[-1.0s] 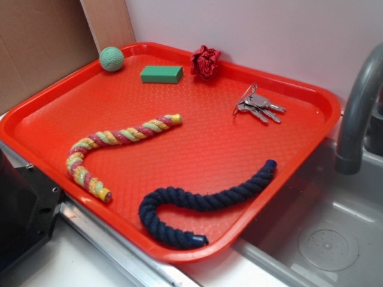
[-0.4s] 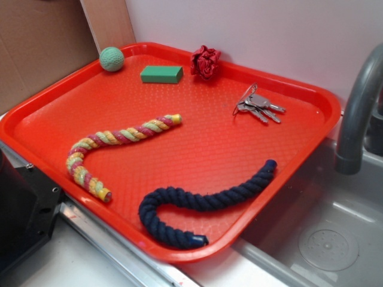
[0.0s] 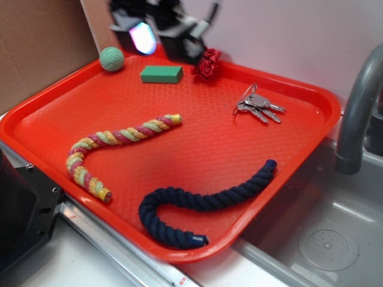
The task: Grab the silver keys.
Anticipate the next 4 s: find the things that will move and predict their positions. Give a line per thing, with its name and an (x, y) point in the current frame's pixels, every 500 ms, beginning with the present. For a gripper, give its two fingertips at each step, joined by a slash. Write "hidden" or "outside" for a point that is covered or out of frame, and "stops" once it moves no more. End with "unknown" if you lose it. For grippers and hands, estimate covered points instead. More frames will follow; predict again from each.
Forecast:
silver keys on a ring: (258, 105) (257, 102) (256, 100) (256, 98) stops
robot's right gripper: (156, 56)/(195, 60) (217, 87)/(256, 97) (222, 88)/(259, 98) (236, 93)/(256, 98) (229, 75)/(247, 90) (233, 66)/(247, 91) (242, 84)/(250, 110) (237, 88)/(245, 108) (241, 92)/(244, 101)

